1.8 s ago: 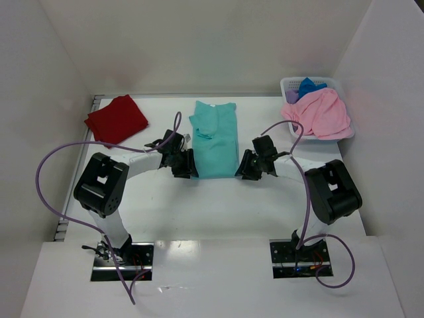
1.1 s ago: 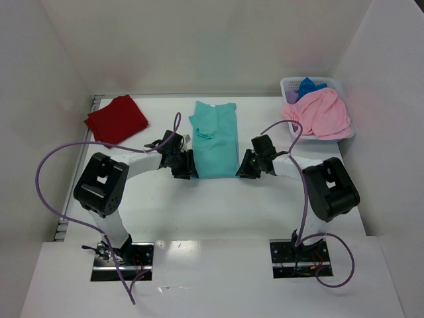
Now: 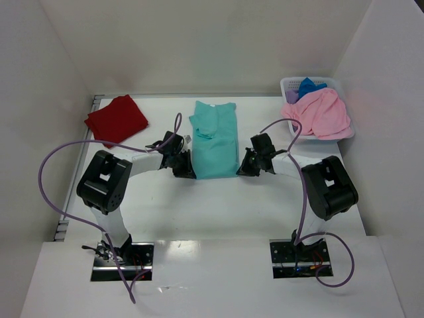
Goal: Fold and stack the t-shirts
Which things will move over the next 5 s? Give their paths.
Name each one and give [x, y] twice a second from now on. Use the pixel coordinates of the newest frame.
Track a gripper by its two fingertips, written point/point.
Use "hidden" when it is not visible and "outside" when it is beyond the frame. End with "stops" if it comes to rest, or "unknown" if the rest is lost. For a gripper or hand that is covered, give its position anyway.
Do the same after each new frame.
teal t-shirt: [215, 140] [214, 140] [213, 139] [212, 131] [212, 127] stops
robot's left gripper: [195, 177]/[195, 177] [192, 180]/[192, 180] [191, 158]/[191, 158] [189, 127]/[189, 127] [191, 113]/[191, 113] [188, 112]/[195, 110] [178, 102]/[193, 99] [190, 95]/[191, 95] [195, 113]/[196, 112] [188, 113]/[196, 112] [171, 98]/[187, 96]
robot's right gripper: [238, 173]/[238, 173] [238, 171]/[238, 171] [237, 155]/[237, 155] [234, 123]/[234, 123] [231, 105]/[231, 105] [227, 104]/[230, 105] [226, 95]/[239, 100] [228, 103]/[228, 103] [228, 112]/[228, 113] [229, 116]/[230, 117] [228, 95]/[242, 99]

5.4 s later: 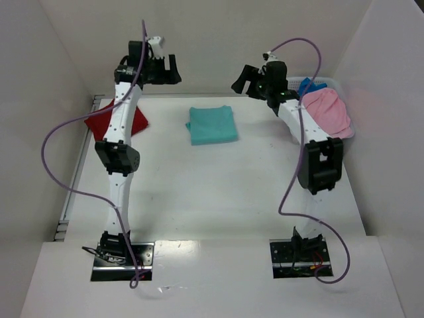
teal t-shirt: [213, 125] [213, 125] [213, 125] [213, 125] [213, 125] [213, 125] [213, 125] [213, 125] [214, 125] [208, 122] [180, 111]
robot's left gripper: [164, 80]/[181, 80] [164, 112]/[181, 111] [177, 125]/[190, 123] [182, 128]/[193, 124] [184, 122]/[196, 118] [184, 131]/[196, 125] [190, 129]/[202, 124] [195, 128]/[205, 123] [202, 129]/[202, 129] [181, 113]/[181, 113] [155, 105]/[155, 105]
robot's right gripper: [233, 87]/[249, 91] [239, 118]/[255, 123] [238, 122]/[238, 122] [232, 135]/[232, 135] [231, 125]/[233, 126] [229, 116]/[233, 118] [234, 115]/[239, 116] [239, 112]/[245, 113] [248, 112]/[255, 114] [250, 117]/[257, 119] [251, 125]/[258, 127]

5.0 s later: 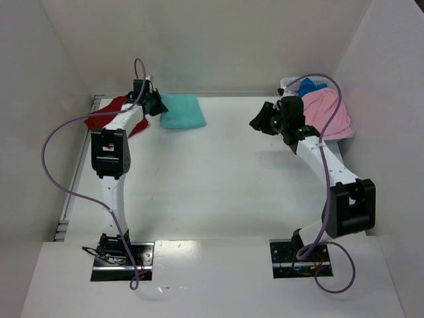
teal t-shirt: [182, 111] [156, 105] [137, 103] [132, 109] [122, 109] [120, 114] [118, 117] [115, 120] [115, 122] stops
robot's left gripper: [167, 110]/[167, 110] [144, 99]/[144, 99] [126, 97]/[126, 97] [119, 108]/[119, 108] [105, 106]/[105, 106] [106, 117]/[106, 117] [102, 118]/[102, 118] [97, 123]/[97, 123] [103, 125]/[105, 123] [93, 127]/[104, 117] [83, 116]/[86, 112]

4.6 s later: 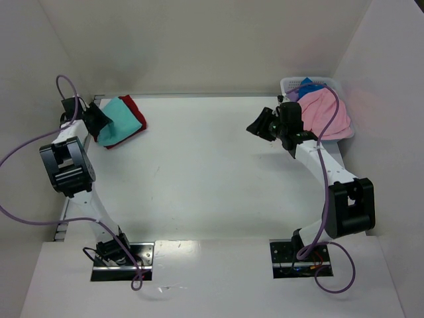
robot's left gripper: [103, 128]/[111, 120] [76, 120]/[87, 108] [104, 118]/[104, 118] [105, 126]/[109, 122] [119, 94]/[123, 91] [133, 114]/[135, 113] [138, 108]/[142, 106] [135, 111]/[140, 109] [130, 112]/[135, 110] [140, 119]/[146, 118] [128, 95]/[147, 92]
robot's right gripper: [247, 128]/[254, 131] [247, 127]/[254, 130] [247, 129]/[254, 132] [248, 128]/[255, 132] [249, 127]/[256, 131] [250, 129]/[257, 132] [251, 130]/[258, 133] [253, 133]/[260, 136] [254, 134]/[261, 138] [256, 134]/[263, 138] [253, 122]/[271, 130]

